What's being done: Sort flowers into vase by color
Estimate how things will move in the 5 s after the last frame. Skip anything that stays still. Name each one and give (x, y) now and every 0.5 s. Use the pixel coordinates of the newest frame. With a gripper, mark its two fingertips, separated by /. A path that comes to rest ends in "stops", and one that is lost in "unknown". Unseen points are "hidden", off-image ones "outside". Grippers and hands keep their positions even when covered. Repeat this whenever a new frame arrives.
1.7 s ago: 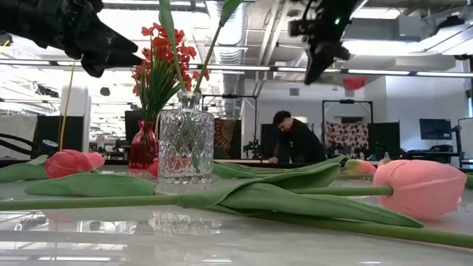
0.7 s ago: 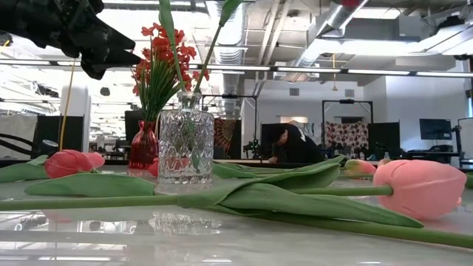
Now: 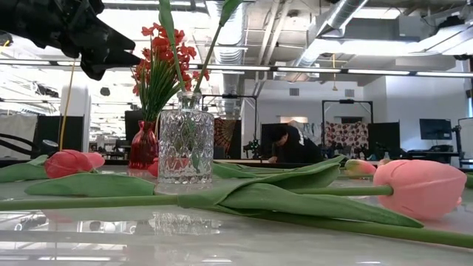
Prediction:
red tulip: hidden hidden (262, 4) (262, 6) (239, 7) (214, 5) hidden hidden hidden (199, 5) (214, 9)
robot's left gripper: (140, 61)/(135, 48) (140, 62)/(135, 50) (130, 51)/(123, 33) outside outside outside outside outside outside outside outside
robot's right gripper: outside outside outside (281, 2)/(280, 0) outside outside outside outside outside outside outside

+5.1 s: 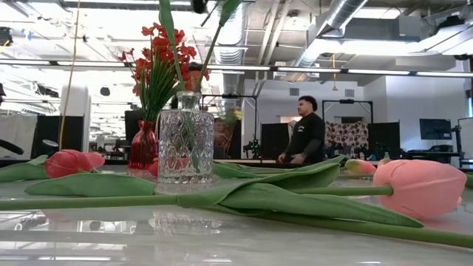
red tulip: (213, 9) hidden hidden (174, 6) (176, 7) (177, 9) (183, 13) (190, 17) (193, 24) (189, 44) (185, 62)
robot's left gripper: outside outside outside outside outside outside outside outside (202, 10)/(202, 10) (195, 22)/(195, 22) (198, 35)/(197, 31)
robot's right gripper: outside (299, 20)/(296, 16) (305, 51)/(302, 49) (297, 51)/(295, 49) (296, 50)/(294, 48) stops

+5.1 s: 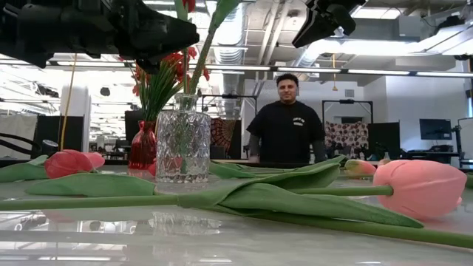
red tulip: (188, 197) (188, 197) (188, 197) (188, 197) (188, 197) (188, 197) (188, 197) (190, 197) (186, 195) (170, 153) (166, 90)
pink tulip: (285, 193) (285, 193) (285, 193) (285, 193) (285, 193) (285, 193) (285, 193) (285, 193) (285, 193) (251, 157) (218, 123)
robot's left gripper: (198, 37)/(196, 31) (179, 33)/(169, 17) (127, 30)/(113, 14) (106, 47)/(91, 38) (99, 45)/(79, 35) (96, 38)/(76, 25) (95, 37)/(75, 24) (95, 37)/(75, 24) (95, 37)/(75, 25) (95, 37)/(75, 25) (94, 4)/outside
robot's right gripper: (294, 48)/(292, 46) (294, 48)/(292, 46) (294, 48)/(293, 47) (334, 56)/(335, 60) (371, 42)/(371, 53) (242, 98)/(251, 107) (165, 172)/(183, 174) (168, 223)/(186, 219) (197, 235)/(198, 235) (175, 142)/(175, 142) (166, 80)/(167, 80)

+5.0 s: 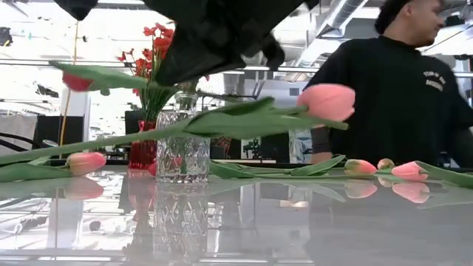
red tulip: (166, 90) (171, 21) hidden hidden hidden hidden (115, 178) stops
pink tulip: (218, 123) (192, 78) (225, 181) (220, 188) stops
robot's left gripper: (94, 4)/outside outside outside outside outside outside outside (112, 26)/(104, 1) (122, 97)/(126, 86) (123, 151)/(132, 144) (122, 161)/(132, 158)
robot's right gripper: (166, 80)/(167, 80) (157, 7)/(157, 7) outside outside outside outside outside outside outside (355, 50)/(354, 50) (382, 53)/(382, 54)

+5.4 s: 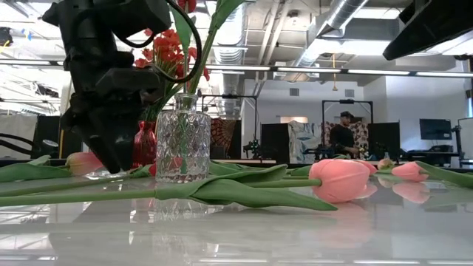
red tulip: (115, 178) (115, 178) (115, 178) (131, 172) (135, 128) (137, 89) hidden hidden hidden (143, 7) (164, 8)
robot's left gripper: (119, 172)/(129, 170) (119, 170)/(129, 168) (119, 183)/(126, 184) (120, 178)/(120, 178) (146, 135)/(146, 135) (145, 74)/(145, 74) outside outside outside outside outside
robot's right gripper: (386, 56)/(385, 57) (388, 58)/(387, 58) (388, 56)/(386, 57) (391, 57)/(390, 58) (395, 56)/(393, 57) (397, 56)/(396, 57) (396, 55)/(394, 56) (393, 51)/(392, 53) (381, 57)/(380, 58) (367, 58)/(367, 59) (371, 58)/(370, 59)

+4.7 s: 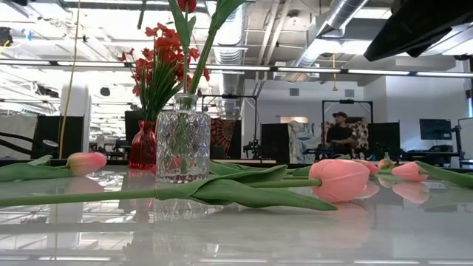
red tulip: (143, 7) (179, 9) (185, 15) (193, 19) (196, 22) (197, 29) (199, 41) (201, 52) (201, 57) stops
robot's left gripper: outside outside outside outside outside (200, 9)/(200, 9) (195, 30)/(195, 30) (193, 44)/(193, 42) (187, 44)/(178, 31) (136, 70)/(127, 60) (136, 81)/(127, 76)
robot's right gripper: (368, 57)/(367, 59) (375, 57)/(374, 58) (373, 58)/(372, 59) (371, 59)/(370, 60) (372, 59)/(371, 60) (372, 59)/(371, 60) (369, 60)/(368, 61) (369, 65)/(368, 66) (363, 75)/(362, 76) (310, 118)/(309, 119) (274, 163)/(273, 161)

